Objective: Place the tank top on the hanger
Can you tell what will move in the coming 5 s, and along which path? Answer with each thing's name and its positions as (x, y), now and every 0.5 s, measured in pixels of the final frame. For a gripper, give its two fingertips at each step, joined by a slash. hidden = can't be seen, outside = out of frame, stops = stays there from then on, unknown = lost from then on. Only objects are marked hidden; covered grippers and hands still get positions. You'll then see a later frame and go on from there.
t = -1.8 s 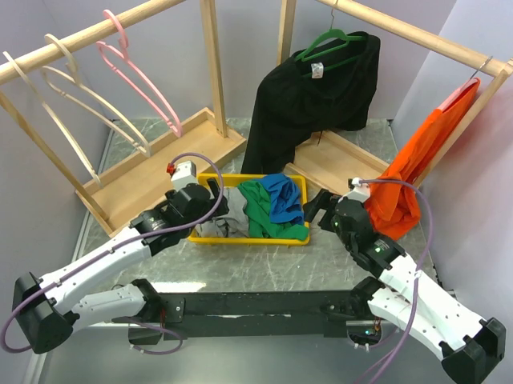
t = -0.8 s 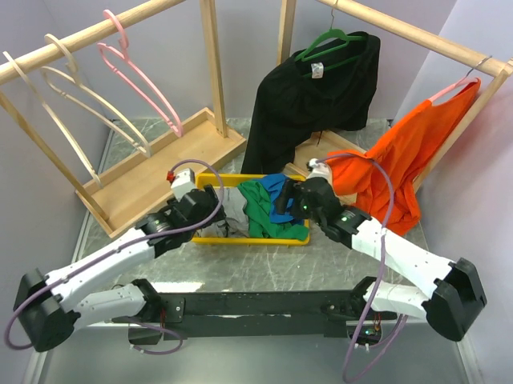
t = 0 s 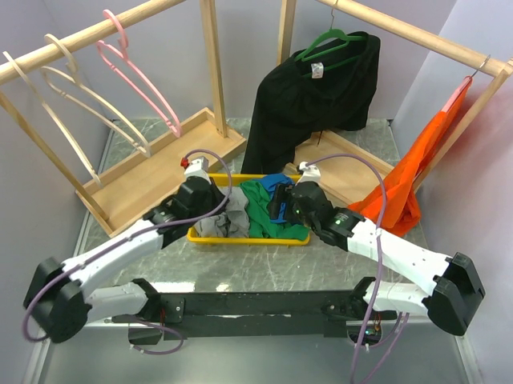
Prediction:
grey tank top: (224, 213) (224, 208) (222, 205) (222, 205) (222, 205) (227, 198) (256, 145) (260, 141) (254, 203) (253, 228) (255, 209)
robot's left gripper: (227, 199)/(227, 199) (233, 171)/(233, 171) (226, 151)/(226, 151) (224, 151)/(224, 151) (226, 152)/(226, 152) (215, 138)/(215, 138) (182, 78)/(182, 78) (176, 71)/(176, 71) (226, 179)/(226, 179) (229, 199)/(229, 199) (235, 168)/(235, 168)
robot's right gripper: (268, 206)/(291, 206) (251, 207)/(268, 203) (233, 216)/(250, 212) (226, 220)/(241, 219) (226, 220)/(240, 221) (273, 183)/(273, 183) (349, 84)/(349, 84) (360, 58)/(360, 58) (288, 192)/(288, 192) (298, 205)/(298, 205) (306, 175)/(306, 175)

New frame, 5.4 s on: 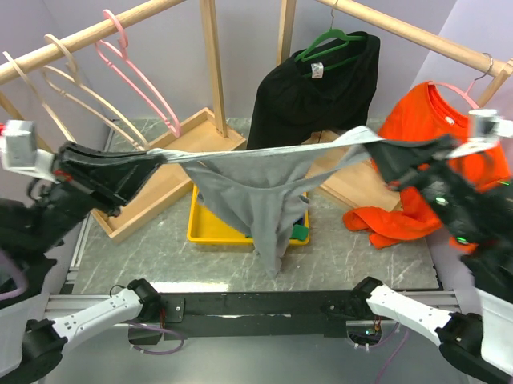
grey tank top: (258, 188) (266, 227) (261, 246) (261, 242) stops
robot's left gripper: (164, 149)/(164, 149) (219, 164)/(219, 164) (230, 206)/(230, 206) (232, 183)/(243, 183) (231, 180)/(254, 183) (227, 105)/(255, 106) (140, 79)/(171, 65) (125, 84)/(150, 72) (134, 83)/(147, 78) (135, 87)/(144, 83) (139, 83)/(139, 83)
robot's right gripper: (363, 133)/(363, 133) (322, 158)/(322, 158) (305, 205)/(305, 205) (301, 179)/(309, 180) (291, 179)/(310, 181) (287, 181)/(306, 182) (283, 185)/(302, 186) stops

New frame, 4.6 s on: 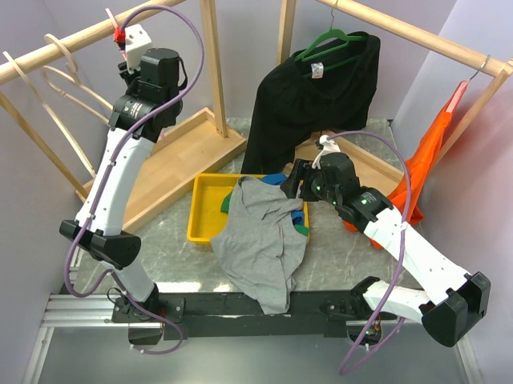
pink plastic hanger: (135, 78) (131, 70) (150, 78) (180, 114) (212, 158) (226, 199) (232, 204) (233, 201) (239, 201) (246, 201) (256, 196)
robot's left gripper: (136, 87)/(144, 84) (139, 81)/(139, 81) (161, 81)/(161, 81) (187, 114)/(188, 114) (192, 170)/(193, 171) (212, 210)/(212, 210) (218, 208)/(219, 208) (220, 202)/(220, 202) (225, 200)/(225, 200) (231, 202)/(232, 202) (242, 197)/(242, 197)
robot's right gripper: (282, 186)/(300, 187) (282, 187)/(300, 188) (282, 188)/(301, 188) (286, 186)/(306, 187) (299, 197)/(317, 199) (300, 186)/(314, 189) (294, 179)/(307, 181) (302, 183)/(302, 183) (304, 181)/(304, 181) (301, 172)/(301, 172) (298, 172)/(298, 172)

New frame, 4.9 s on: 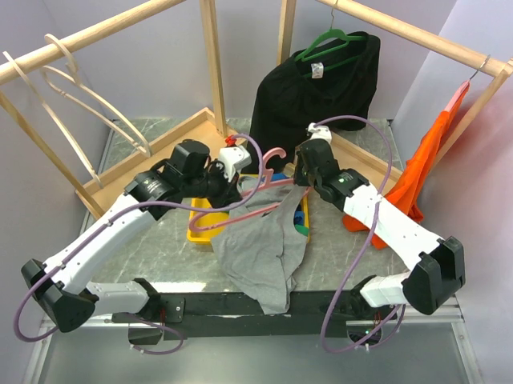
pink plastic hanger: (254, 197) (268, 191) (279, 189) (282, 190) (284, 188) (282, 188) (280, 186) (285, 188) (290, 191) (296, 193) (299, 191)
robot's left gripper: (241, 197)/(241, 197) (255, 190)/(255, 190) (265, 189)/(265, 189) (267, 191)/(267, 191) (268, 188)/(268, 188) (266, 186)/(267, 188) (250, 178)/(258, 180) (237, 181)/(250, 182) (214, 169)/(223, 167) (227, 172)/(235, 171) (232, 177)/(238, 176)
robot's right gripper: (298, 172)/(298, 172) (301, 172)/(301, 172) (301, 176)/(312, 177) (286, 170)/(299, 170) (281, 171)/(295, 171) (290, 172)/(291, 172) (286, 170)/(289, 169) (286, 173)/(289, 172) (293, 179)/(296, 179) (300, 179)/(304, 179) (304, 175)/(308, 175)

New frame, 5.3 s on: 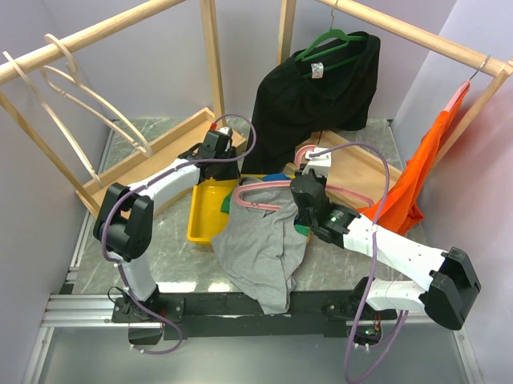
grey tank top: (261, 239) (261, 239) (261, 239) (261, 239) (261, 239) (260, 238) (260, 236) (259, 233) (259, 212) (267, 156) (270, 192)
pink plastic hanger: (301, 190) (301, 190) (302, 188) (303, 187) (305, 185) (291, 177) (276, 170) (263, 166) (268, 141) (295, 73) (284, 129)
robot's left gripper: (232, 177)/(239, 176) (231, 180)/(240, 180) (232, 182)/(239, 182) (235, 186)/(237, 186) (232, 176)/(232, 176) (230, 171)/(230, 171) (230, 163)/(230, 163) (226, 154)/(228, 154) (204, 108)/(223, 110) (164, 81)/(184, 91) (191, 111)/(209, 122)
robot's right gripper: (307, 173)/(311, 174) (307, 173)/(310, 173) (307, 174)/(311, 174) (309, 173)/(313, 174) (312, 169)/(316, 170) (299, 163)/(303, 163) (281, 157)/(285, 157) (266, 150)/(270, 151) (261, 131)/(265, 131) (332, 35)/(338, 36) (275, 129)/(279, 128)

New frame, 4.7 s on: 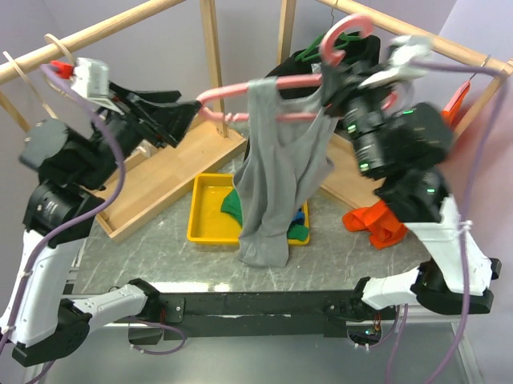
grey tank top: (277, 168) (265, 207) (266, 214) (266, 216) (266, 217) (266, 218) (266, 216) (261, 206) (253, 195) (248, 190) (244, 182)
pink plastic hanger: (304, 88) (272, 155) (271, 166) (270, 169) (268, 171) (268, 173) (264, 171) (249, 158) (236, 142) (231, 133) (226, 126)
robot's left gripper: (180, 92)/(199, 101) (200, 132)/(216, 144) (220, 169)/(231, 182) (230, 171)/(238, 181) (236, 178)/(239, 182) (238, 185)/(240, 188) (239, 190)/(240, 191) (224, 176)/(225, 177) (210, 162)/(212, 162) (210, 153)/(211, 153) (208, 150)/(210, 151)
robot's right gripper: (317, 63)/(322, 63) (274, 135)/(279, 134) (277, 145)/(281, 144) (275, 147)/(279, 146) (272, 151)/(276, 149) (271, 151)/(275, 150) (263, 155)/(286, 149) (280, 189)/(306, 182) (255, 230)/(280, 221) (255, 237)/(281, 228) (260, 219)/(268, 217)

